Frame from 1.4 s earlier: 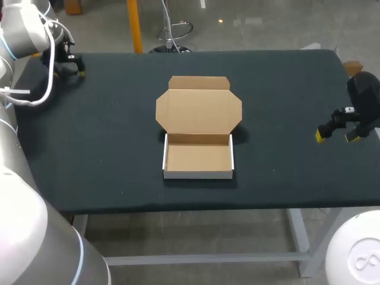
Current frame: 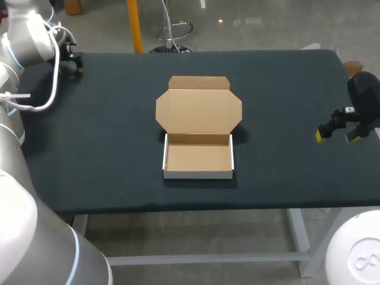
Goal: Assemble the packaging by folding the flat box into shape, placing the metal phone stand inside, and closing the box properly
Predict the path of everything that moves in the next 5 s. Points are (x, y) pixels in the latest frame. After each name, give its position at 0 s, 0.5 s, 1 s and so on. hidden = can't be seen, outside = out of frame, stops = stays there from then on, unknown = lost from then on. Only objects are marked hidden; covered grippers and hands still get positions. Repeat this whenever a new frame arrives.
grey metal phone stand: (67, 71) (66, 73) (66, 74) (66, 75) (68, 73) (66, 77) (72, 82) (83, 87) (97, 92) (111, 98) (135, 110)
robot's left gripper: (70, 68) (69, 67) (65, 70) (65, 70) (68, 70) (66, 75) (70, 80) (85, 88) (95, 94) (105, 99) (130, 110)
robot's right gripper: (337, 137) (337, 137) (337, 137) (331, 132) (323, 146) (325, 149) (324, 149) (315, 156) (302, 159) (298, 161) (298, 161)

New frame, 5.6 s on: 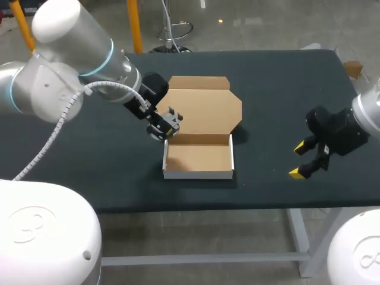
grey metal phone stand: (165, 124) (183, 138) (194, 146) (200, 152) stops
robot's left gripper: (160, 124) (179, 137) (190, 146) (197, 151) (199, 151) (198, 150) (199, 149) (200, 145) (194, 143) (198, 153) (200, 164)

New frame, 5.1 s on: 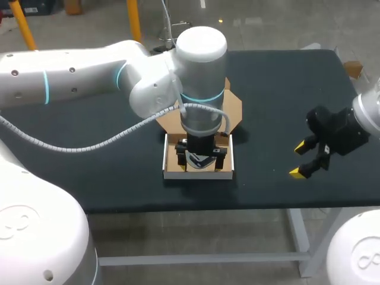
cardboard box: (199, 127) (201, 134) (200, 137) stops
grey metal phone stand: (201, 154) (204, 160) (202, 163) stops
robot's left gripper: (200, 167) (203, 179) (202, 185) (205, 174) (193, 155) (174, 134) (164, 124) (160, 119) (141, 110) (145, 109) (157, 114)
robot's right gripper: (298, 161) (298, 161) (298, 161) (298, 161) (298, 161) (298, 161) (298, 161) (298, 161) (295, 156) (294, 139) (288, 126)

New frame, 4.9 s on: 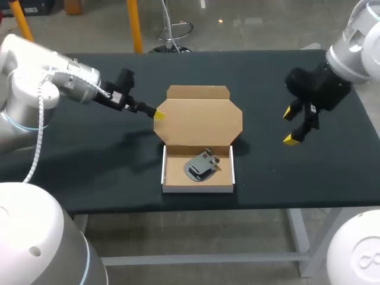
robot's left gripper: (155, 112) (164, 115) (169, 116) (172, 116) (172, 115) (172, 116) (172, 114) (172, 115) (171, 115) (168, 120) (168, 123)
robot's right gripper: (289, 127) (285, 120) (280, 115) (278, 114) (278, 115) (277, 115) (276, 115) (275, 113) (271, 108) (268, 107) (267, 106)

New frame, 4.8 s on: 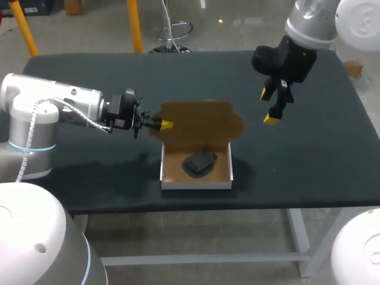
robot's right gripper: (268, 107) (265, 105) (250, 87) (222, 77) (205, 83) (198, 93) (198, 100) (199, 107) (198, 110) (197, 113) (195, 113)

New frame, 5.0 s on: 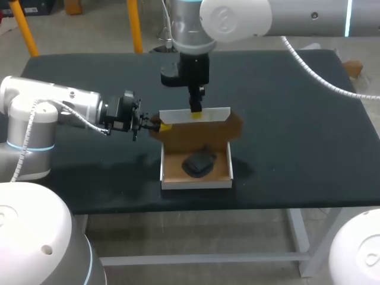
cardboard box: (197, 148) (197, 148) (197, 148) (197, 148) (197, 150) (196, 152) (196, 155) (196, 157) (195, 160) stops
robot's left gripper: (167, 124) (168, 124) (168, 124) (168, 124) (169, 124) (167, 127) (167, 132) (167, 133) (166, 138) (166, 141) (166, 143)
robot's right gripper: (195, 113) (201, 100) (215, 90) (217, 92) (222, 93) (227, 93) (232, 97) (233, 101) (238, 108) (239, 109) (238, 127)

